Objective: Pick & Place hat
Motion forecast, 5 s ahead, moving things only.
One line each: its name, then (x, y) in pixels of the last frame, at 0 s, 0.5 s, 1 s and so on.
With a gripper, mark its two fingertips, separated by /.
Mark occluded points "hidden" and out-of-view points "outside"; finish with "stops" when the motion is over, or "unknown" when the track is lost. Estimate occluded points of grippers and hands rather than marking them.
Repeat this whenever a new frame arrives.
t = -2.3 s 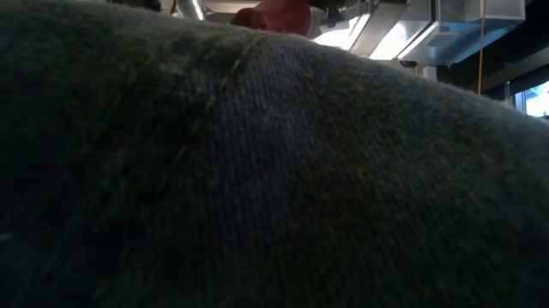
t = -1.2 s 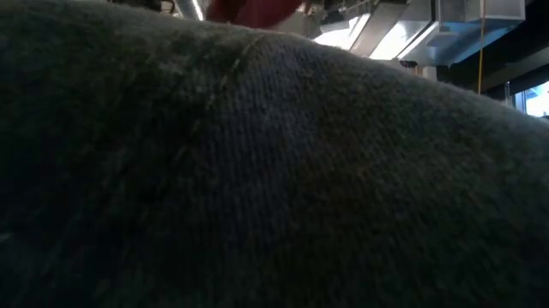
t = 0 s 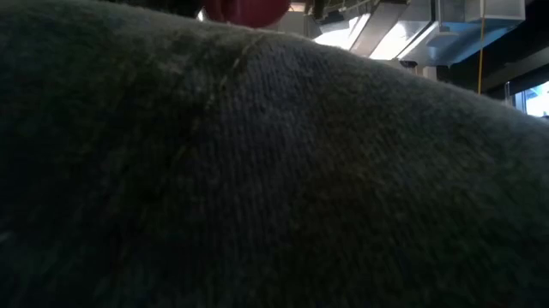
red baseball cap: (246, 9) (239, 19) (214, 21) (200, 19) (187, 18) (190, 19) (247, 25) (267, 31) (257, 27) (250, 31) (244, 37)
left gripper: (214, 10)/(211, 17) (209, 13)/(205, 20) (194, 13)/(190, 19) (190, 10)/(187, 17) outside outside (219, 14)/(214, 19) outside outside outside (233, 15)/(204, 17)
right gripper: outside (276, 0)/(283, 5) outside outside (236, 5)/(235, 20) (230, 10)/(233, 15) outside (290, 12)/(292, 17) (281, 25)/(285, 29) (270, 17)/(273, 22) (264, 10)/(267, 15)

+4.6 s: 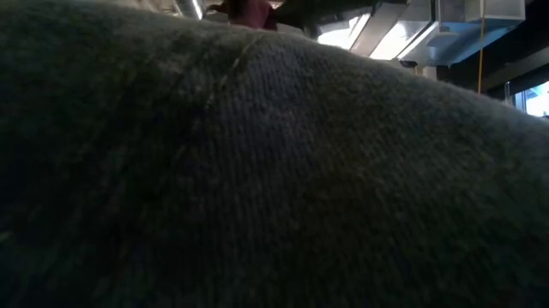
red baseball cap: (249, 33) (243, 38) (250, 35) (257, 34) (268, 34) (277, 30) (287, 17) (293, 13) (303, 12) (294, 13) (280, 15)
left gripper: outside (233, 15)/(204, 17) (245, 23)/(229, 24) (242, 23)/(236, 26) (242, 23)/(236, 26) (248, 19)/(243, 23) (254, 7)/(249, 10) outside outside outside outside
right gripper: (268, 14)/(271, 19) (262, 9)/(266, 14) (262, 7)/(266, 11) (266, 4)/(270, 8) (274, 0)/(280, 4) outside outside outside outside outside outside

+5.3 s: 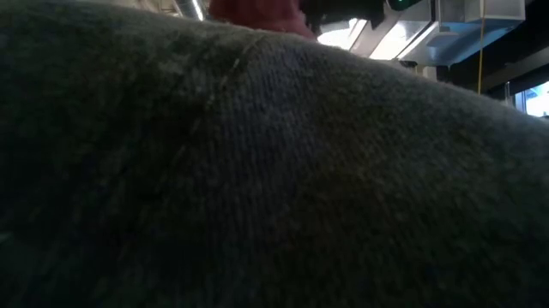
red baseball cap: (259, 21) (221, 36) hidden hidden hidden hidden hidden hidden hidden hidden hidden
left gripper: outside outside (214, 47)/(208, 50) (212, 68)/(205, 70) (213, 86)/(206, 87) (214, 95)/(206, 97) (218, 98)/(208, 100) (215, 101)/(201, 102) stops
right gripper: (287, 10)/(290, 19) (284, 20)/(286, 29) (282, 16)/(283, 27) (280, 18)/(281, 28) (277, 21)/(280, 29) (282, 29)/(286, 37) (283, 32)/(288, 39) stops

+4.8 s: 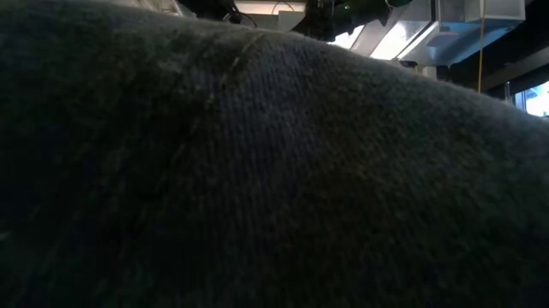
left gripper: (214, 103)/(199, 103) (214, 103)/(199, 103) (214, 103)/(199, 103) (218, 95)/(203, 95) (229, 82)/(214, 82) (248, 64)/(234, 64) (241, 62)/(220, 62) (243, 89)/(216, 89) (249, 123)/(219, 123) (245, 171)/(221, 171) (241, 188)/(226, 188)
right gripper: (287, 33)/(292, 41) (286, 33)/(291, 41) (285, 33)/(290, 41) (285, 33)/(290, 41) (292, 39)/(299, 46) (310, 53)/(320, 58) (349, 59)/(359, 63) (364, 57)/(373, 60) (371, 54)/(379, 58) (373, 51)/(381, 55) (377, 52)/(385, 56)

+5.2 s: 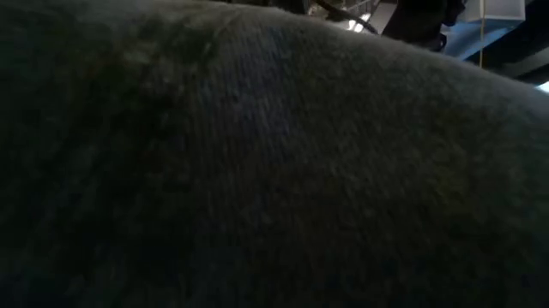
gray-green baseball cap: (264, 163) (264, 163) (264, 162) (272, 192) (286, 197) (294, 192) (294, 192) (295, 192) (301, 192) (307, 192) (311, 128)
left gripper: (240, 188)/(228, 188) (240, 188)/(228, 188) (240, 188)/(228, 188) (243, 183)/(232, 183) (257, 173)/(243, 173) (276, 144)/(263, 145) (264, 108)/(256, 110) (245, 67)/(238, 70) (240, 71)/(234, 74) (235, 74)/(229, 78) (216, 45)/(210, 47)
right gripper: (377, 53)/(385, 57) (380, 55)/(387, 59) (382, 56)/(389, 61) (378, 59)/(383, 68) (376, 61)/(381, 73) (372, 60)/(378, 72) (352, 68)/(360, 82) (330, 130)/(345, 144) (339, 147)/(352, 156) (348, 163)/(359, 167) (329, 78)/(339, 80)

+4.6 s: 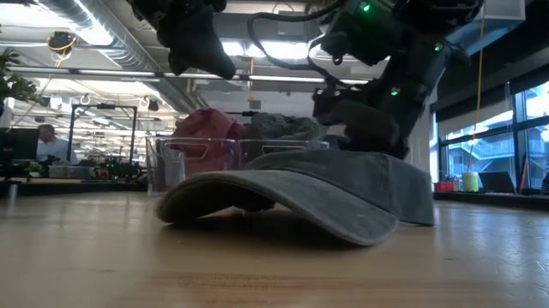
gray-green baseball cap: (308, 192) (312, 112) (301, 37) (303, 102) (301, 108) (300, 103) (290, 107) (284, 125) (283, 138) (284, 144) (284, 146)
left gripper: (234, 74)/(228, 79) (212, 37)/(205, 40) (196, 6)/(189, 8) (195, 6)/(188, 8) (191, 13)/(184, 15) (189, 17)/(182, 18) (187, 19)/(180, 20) (187, 20)/(180, 20) (186, 20)/(179, 20) (183, 21)/(176, 21) (175, 19)/(168, 19)
right gripper: (350, 167)/(360, 169) (324, 56)/(333, 58) outside (293, 48)/(299, 50) (285, 58)/(292, 60) (284, 50)/(291, 51) (287, 50)/(294, 52) (286, 68)/(293, 70) (279, 86)/(286, 88) (280, 95)/(288, 98) (291, 75)/(297, 77)

